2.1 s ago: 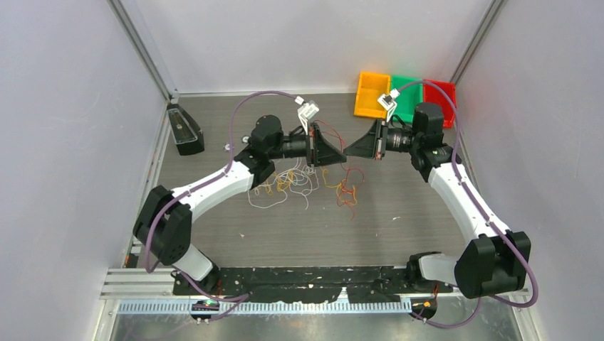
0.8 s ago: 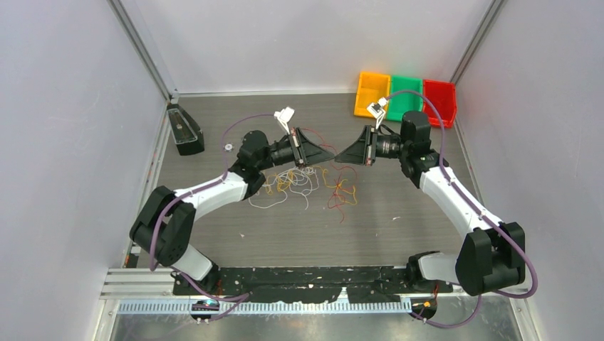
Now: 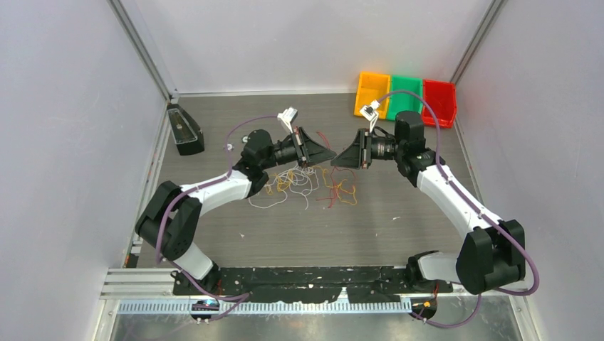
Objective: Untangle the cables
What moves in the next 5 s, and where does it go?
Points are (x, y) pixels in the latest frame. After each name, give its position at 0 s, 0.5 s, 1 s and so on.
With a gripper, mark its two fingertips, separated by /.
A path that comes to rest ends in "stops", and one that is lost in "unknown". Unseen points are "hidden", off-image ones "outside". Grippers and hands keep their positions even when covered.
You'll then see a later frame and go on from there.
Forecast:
red cable: (334, 177) (333, 176) (337, 173) (332, 174) (325, 179) (325, 187) (328, 188) (329, 196) (332, 205) (335, 211) (340, 207)
robot's left gripper: (336, 154)/(336, 153) (336, 153)/(337, 153) (291, 152)/(300, 154) (310, 148)/(319, 185) (328, 148)/(338, 181) (332, 163)/(335, 174) (326, 179)/(327, 181) (332, 198)/(332, 200) (311, 176)/(310, 219) (335, 183)/(329, 222) (334, 205)/(333, 211)
robot's right gripper: (331, 163)/(333, 162) (330, 166)/(331, 165) (339, 156)/(339, 155) (329, 162)/(329, 162) (322, 170)/(322, 169) (323, 170)/(323, 169) (327, 172)/(327, 171) (333, 180)/(332, 179) (336, 198)/(336, 196) (331, 210)/(330, 208) (328, 209)/(327, 208)

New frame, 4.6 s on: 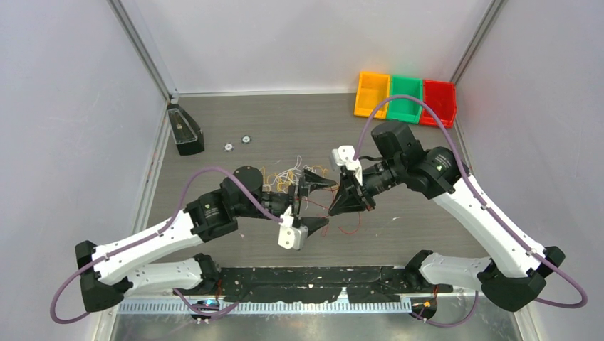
red cable: (336, 212) (342, 205) (334, 205) (337, 226) (330, 229) (326, 221) (323, 207) (323, 182) (336, 162) (387, 116) (444, 68)
robot's left gripper: (337, 186)/(330, 222) (333, 205)/(333, 206) (320, 196)/(319, 224) (317, 194)/(311, 217) (329, 193)/(324, 213) (325, 211)/(324, 213) (329, 199)/(329, 201) (296, 155)/(308, 181) (285, 141)/(301, 173) (286, 146)/(301, 176) (280, 145)/(298, 172)
robot's right gripper: (329, 212)/(329, 210) (327, 203)/(327, 201) (322, 195)/(322, 194) (330, 226)/(330, 225) (326, 229)/(326, 228) (327, 224)/(326, 222) (319, 195)/(319, 194) (322, 167)/(323, 165) (330, 153)/(331, 152) (407, 95)/(408, 95) (455, 48)/(456, 48)

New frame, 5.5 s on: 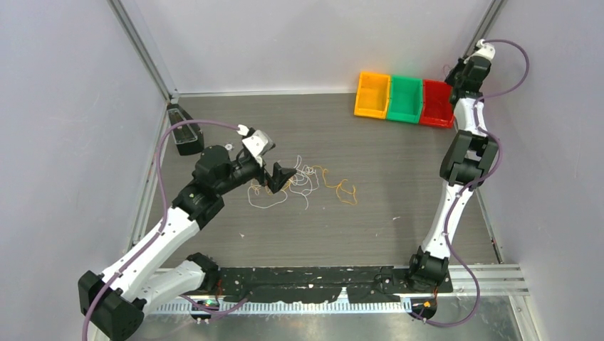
red cable: (444, 82) (439, 99) (441, 91) (439, 97) (438, 103) stops
robot's left gripper: (276, 145)/(296, 169) (275, 147)/(296, 169) (275, 151)/(295, 171) (274, 151)/(294, 171) (272, 150)/(293, 169) (255, 140)/(279, 155) (252, 177)/(271, 186) (265, 183)/(279, 186) (266, 178)/(282, 182) (264, 183)/(280, 188) (261, 186)/(278, 191)
robot's right gripper: (451, 72)/(452, 72) (439, 94)/(440, 95) (445, 78)/(447, 79) (442, 91)/(443, 91) (433, 92)/(446, 96) (439, 72)/(467, 70) (365, 146)/(382, 134) (340, 183)/(355, 176) (324, 190)/(339, 188) (320, 178)/(336, 175) (327, 175)/(327, 175)

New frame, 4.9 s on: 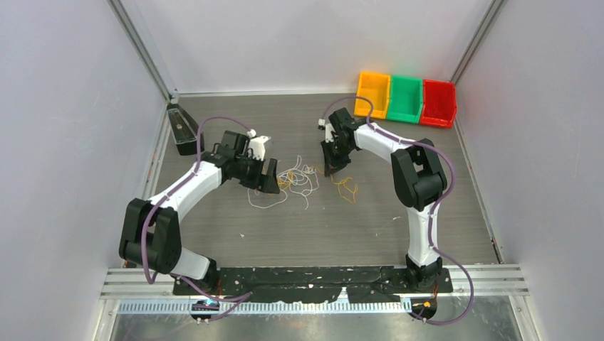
orange cable: (342, 185) (355, 173) (357, 175) (360, 176) (359, 172) (354, 165) (349, 157) (363, 109) (378, 93) (374, 95) (373, 97)
robot's left gripper: (262, 185)/(279, 190) (252, 188)/(261, 191) (251, 191)/(254, 192) (252, 179)/(267, 185) (253, 173)/(267, 180) (251, 173)/(265, 180) (247, 165)/(262, 172) (246, 154)/(261, 161) (245, 152)/(260, 158) (244, 151)/(259, 158) (239, 154)/(255, 161)
robot's right gripper: (326, 175)/(327, 175) (352, 153)/(353, 152) (362, 139)/(363, 139) (362, 169)/(366, 167) (364, 180)/(381, 169) (371, 179)/(384, 169) (371, 169)/(372, 168) (380, 103)/(381, 102) (397, 85)/(398, 85) (395, 80)/(396, 80) (371, 95)/(378, 89)

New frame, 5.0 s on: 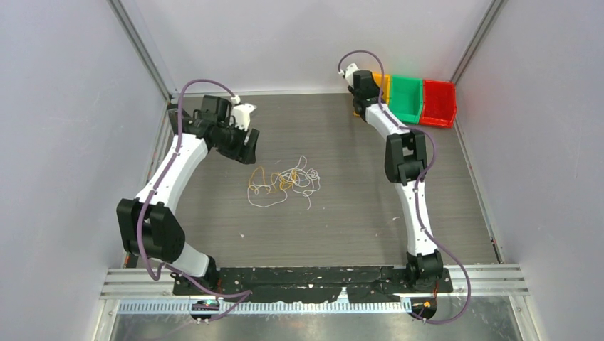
robot's left gripper: (239, 153)/(255, 160) (242, 154)/(258, 161) (240, 157)/(256, 163) (238, 157)/(254, 164) (238, 157)/(254, 163) (238, 156)/(254, 163) (246, 166)/(259, 173) (259, 167)/(270, 169) (271, 173)/(283, 176) (272, 177)/(286, 184) (282, 168)/(295, 179)
robot's right gripper: (371, 95)/(379, 89) (379, 78)/(396, 66) (366, 99)/(380, 88) (361, 101)/(373, 90) (364, 99)/(373, 92) (375, 93)/(389, 86) (357, 95)/(375, 83) (308, 166)/(320, 157) (317, 192)/(328, 186) (321, 187)/(324, 186) (327, 183)/(330, 182)

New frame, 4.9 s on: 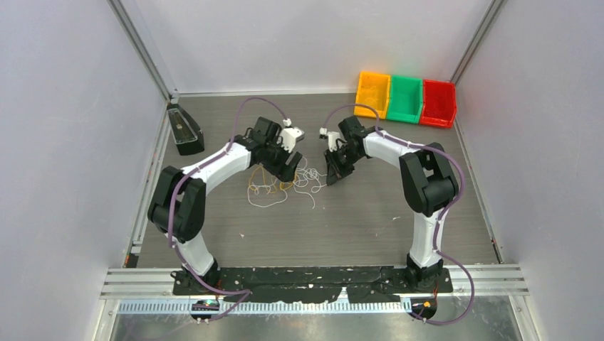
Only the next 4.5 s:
white cable: (308, 181) (308, 181) (313, 179) (347, 161) (439, 120) (425, 108) (416, 90) (418, 80) (426, 61) (428, 59)
robot's left gripper: (280, 168)/(294, 179) (282, 171)/(296, 182) (283, 179)/(288, 183) (279, 181)/(283, 183) (278, 182)/(279, 182) (273, 173)/(288, 180) (273, 161)/(292, 172) (267, 160)/(286, 172) stops
robot's right gripper: (328, 184)/(329, 184) (323, 181)/(329, 179) (344, 173)/(345, 172) (413, 129)/(414, 128) (467, 82)/(469, 82) (457, 68)/(458, 68) (442, 34)/(443, 33) (445, 26)/(446, 26) outside outside

